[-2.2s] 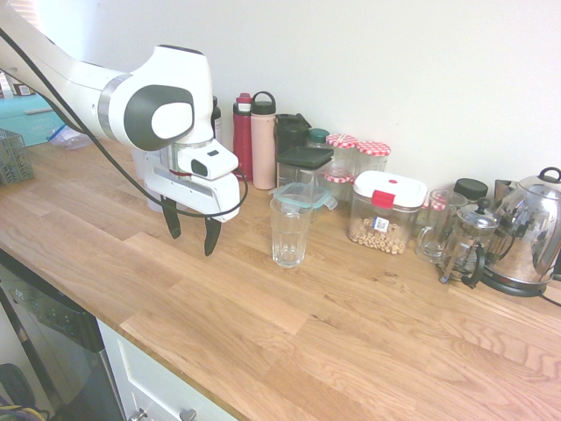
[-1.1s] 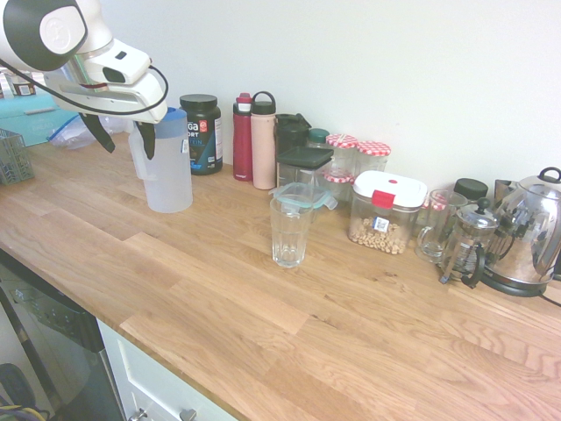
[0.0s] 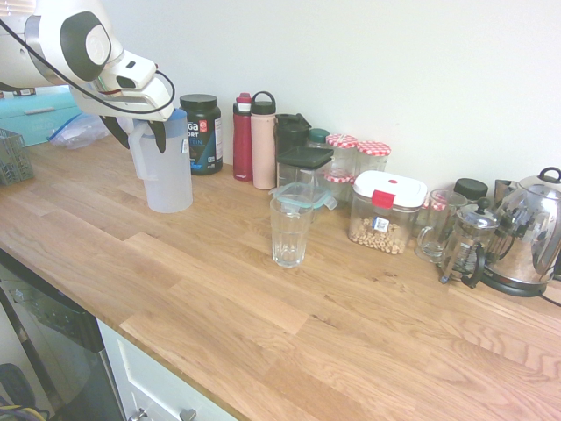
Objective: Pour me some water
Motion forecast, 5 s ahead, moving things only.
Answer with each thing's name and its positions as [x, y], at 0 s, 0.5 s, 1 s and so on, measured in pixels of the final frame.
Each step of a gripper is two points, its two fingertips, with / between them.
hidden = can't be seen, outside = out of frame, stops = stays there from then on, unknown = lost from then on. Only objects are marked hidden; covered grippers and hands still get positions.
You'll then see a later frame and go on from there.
translucent pitcher with blue lid: [164, 160] [164, 160] [163, 161] [161, 157] [160, 135] [205, 117] [260, 122] [301, 154] [336, 200] [335, 228] [336, 249]
gripper: [163, 146]/[131, 143] [163, 147]/[140, 144] [153, 147]/[143, 145] [146, 144]/[143, 143] [147, 114]/[144, 113] [210, 81]/[205, 81] [287, 93]/[283, 93] [335, 109]/[330, 110] [364, 154]/[360, 155] [358, 203]/[355, 204] [354, 201]/[350, 202]

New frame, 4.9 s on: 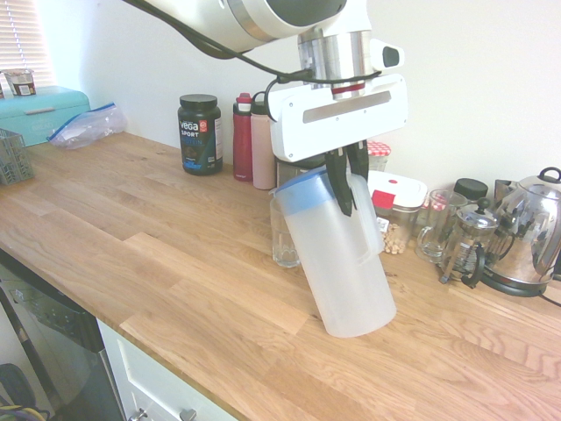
translucent pitcher with blue lid: [335, 252] [343, 236] [346, 233] [337, 240] [343, 246] [346, 238] [346, 236] [278, 137] [199, 100] [183, 127] [177, 142]
gripper: [354, 202]/[350, 204] [352, 178]/[349, 180] [349, 179]/[346, 181] [344, 176]/[341, 178] [351, 181]/[348, 184] [356, 178]/[353, 180] [355, 173]/[351, 175] [310, 76]/[306, 77] [211, 60]/[207, 61] [183, 110]/[180, 110] [161, 128]/[159, 129]

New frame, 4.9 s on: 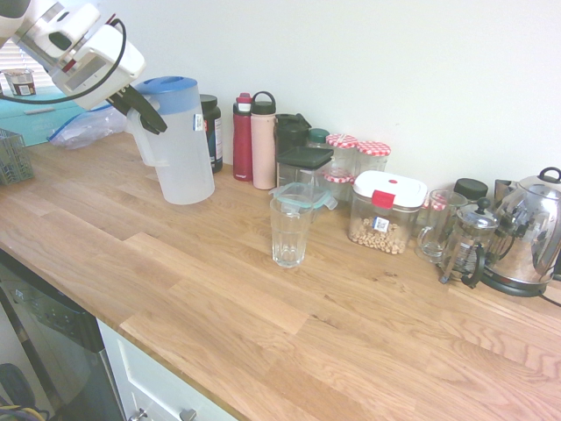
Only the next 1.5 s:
translucent pitcher with blue lid: [177, 140] [177, 150] [177, 159] [177, 167]
gripper: [163, 124]/[161, 125] [161, 144]/[160, 145] [163, 151]/[161, 152] [162, 153]/[161, 153]

